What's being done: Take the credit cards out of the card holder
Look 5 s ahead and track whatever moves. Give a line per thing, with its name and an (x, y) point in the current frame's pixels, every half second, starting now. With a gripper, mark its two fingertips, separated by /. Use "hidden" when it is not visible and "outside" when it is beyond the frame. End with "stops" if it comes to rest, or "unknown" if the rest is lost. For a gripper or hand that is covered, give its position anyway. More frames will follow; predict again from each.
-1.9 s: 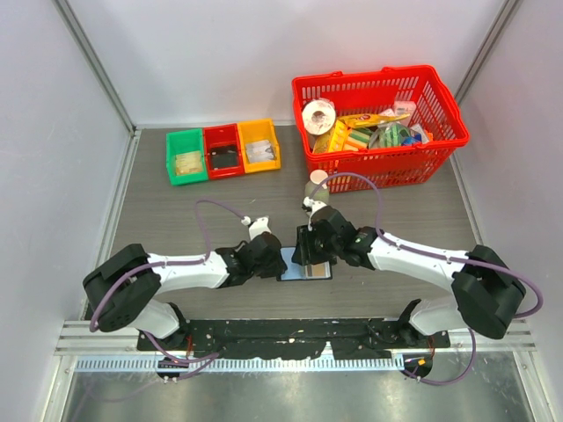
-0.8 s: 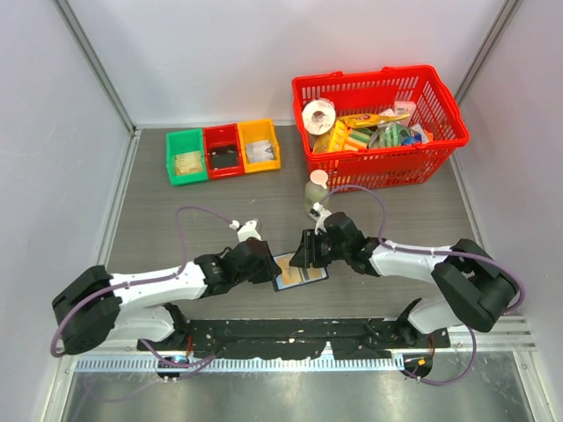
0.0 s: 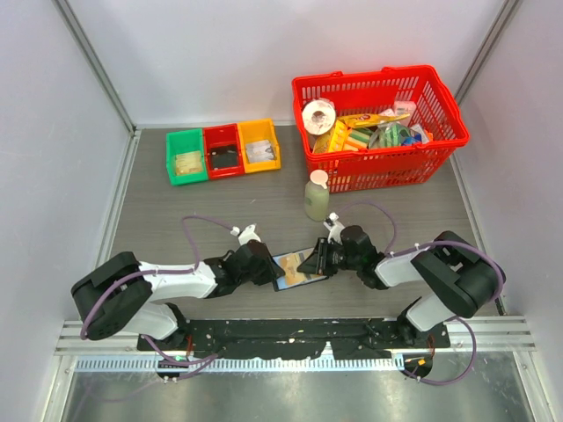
gold credit card: (293, 268) (297, 266) (305, 263) (312, 256) (309, 255) (308, 255) (258, 215) (197, 169) (185, 163) stops
robot's left gripper: (283, 272)/(283, 272) (283, 271)/(283, 271) (283, 271)/(283, 271) (267, 261)/(285, 257) (288, 239)/(304, 249) (300, 252)/(303, 256) (273, 224)/(273, 224) (181, 161)/(181, 161) (188, 158)/(189, 157) (181, 164)/(196, 154) (190, 170)/(214, 161)
robot's right gripper: (298, 269)/(300, 269) (301, 269)/(301, 269) (313, 262)/(313, 262) (321, 258)/(321, 258) (316, 253)/(316, 253) (315, 255)/(315, 255) (313, 252)/(323, 242) (318, 248)/(334, 239) stops

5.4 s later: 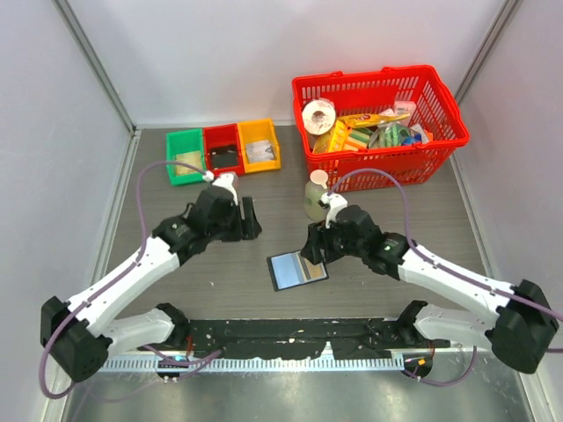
gold credit card: (311, 264) (312, 264) (312, 265) (311, 265) (310, 266) (311, 266) (291, 271) stops
robot's left gripper: (239, 229)/(260, 228) (279, 263)/(291, 265) (276, 274)/(284, 275) (276, 275)/(283, 275) (276, 275)/(282, 275) (276, 275)/(282, 275) (266, 272)/(273, 271) (278, 271)/(281, 270) stops
robot's right gripper: (303, 252)/(320, 245) (304, 259)/(321, 254) (303, 262)/(318, 257) (304, 261)/(318, 257) (305, 260)/(310, 258) (292, 266)/(298, 264) (288, 268)/(296, 265) (292, 269)/(299, 268) (295, 271)/(298, 271) stops

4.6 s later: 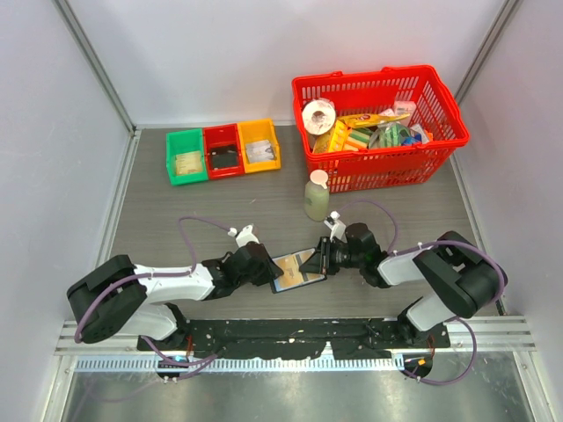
gold credit card: (289, 271) (289, 271) (294, 270) (301, 267) (314, 252) (313, 250) (313, 255) (299, 244) (242, 199) (179, 159) (186, 162)
robot's left gripper: (281, 271)/(281, 271) (281, 271)/(281, 271) (283, 271)/(283, 271) (282, 271)/(283, 271) (266, 258)/(282, 256) (285, 236)/(303, 252) (299, 250)/(305, 262) (299, 254)/(299, 254) (228, 203)/(228, 203) (181, 158)/(181, 158) (193, 159)/(193, 159)
robot's right gripper: (300, 269)/(301, 269) (297, 270)/(297, 270) (301, 269)/(301, 269) (308, 266)/(308, 266) (321, 252)/(321, 252) (320, 248)/(320, 248) (319, 256)/(319, 256) (317, 252)/(318, 249) (316, 247)/(326, 234) stops

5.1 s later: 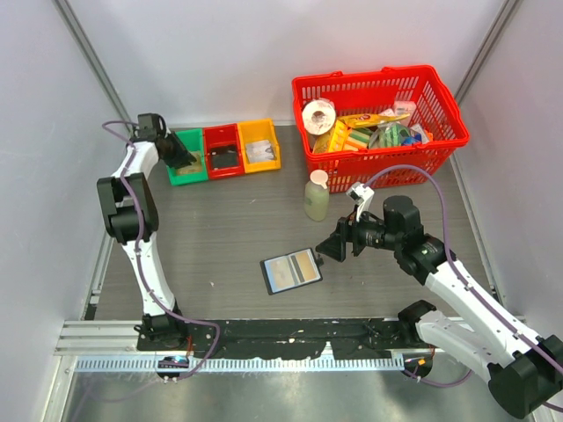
robot's left gripper: (191, 163)/(196, 159) (172, 157)/(195, 144) (207, 218)/(235, 211) (213, 250)/(238, 241) (232, 250)/(256, 244) (257, 256)/(278, 251) (276, 255)/(293, 249) (290, 257)/(301, 251) (304, 255)/(314, 250) (301, 247)/(312, 242) (277, 257)/(282, 256)
robot's right gripper: (317, 248)/(330, 236) (317, 250)/(332, 239) (293, 279)/(310, 263) (277, 283)/(293, 266) (279, 276)/(287, 269) (288, 269)/(290, 268) (289, 271)/(291, 270) (290, 273)/(295, 270) (300, 257)/(314, 250) (303, 265)/(314, 261) (290, 275)/(297, 274)

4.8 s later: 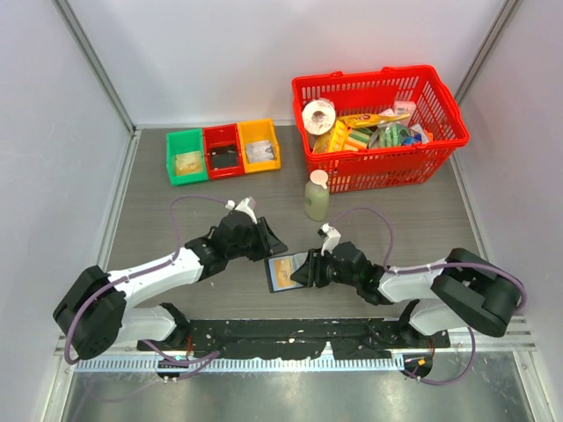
gold credit card: (284, 273) (285, 273) (286, 273) (287, 273) (286, 273) (292, 271) (291, 272) (292, 272) (293, 271) (297, 270) (300, 269)
robot's left gripper: (279, 249)/(286, 247) (275, 273)/(277, 273) (276, 275)/(276, 275) (277, 275)/(277, 275) (277, 275)/(277, 275) (277, 275)/(278, 275) (282, 268)/(287, 267) (284, 270)/(284, 270) stops
robot's right gripper: (292, 276)/(299, 274) (290, 275)/(295, 275) (295, 273)/(295, 273) (298, 272)/(299, 272) (294, 273)/(294, 273) (301, 271)/(301, 271) (299, 273)/(299, 273) (301, 272)/(301, 272) (302, 272)/(302, 272) (306, 270)/(306, 270) (307, 271)/(309, 271)

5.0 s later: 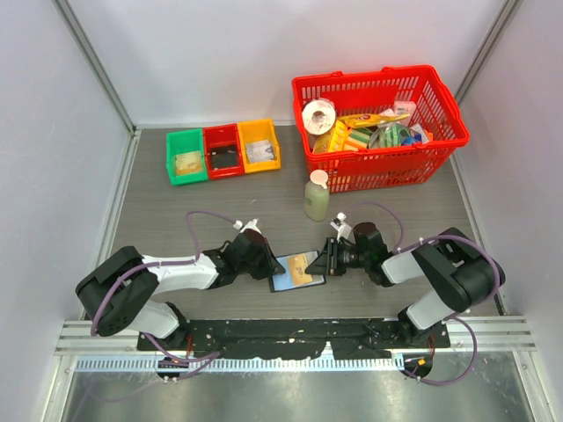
gold credit card: (300, 269) (306, 266) (317, 251) (312, 249) (309, 252) (232, 193) (195, 165) hidden hidden (188, 163) (188, 163)
robot's left gripper: (283, 270)/(283, 270) (282, 270)/(282, 270) (269, 253)/(292, 254) (285, 229)/(299, 247) (299, 252)/(299, 253) (229, 196)/(229, 196) (178, 154)/(178, 154) (185, 161)/(195, 154) (188, 167)/(211, 158) (247, 251)/(267, 250) (265, 268)/(279, 268)
robot's right gripper: (306, 271)/(308, 271) (313, 267)/(313, 267) (324, 252)/(324, 252) (321, 250)/(321, 250) (317, 257)/(317, 257) (313, 247)/(325, 233) (315, 243)/(331, 231) (315, 243)/(331, 231) (301, 260)/(319, 250) (298, 268)/(314, 261) (297, 268)/(311, 263)

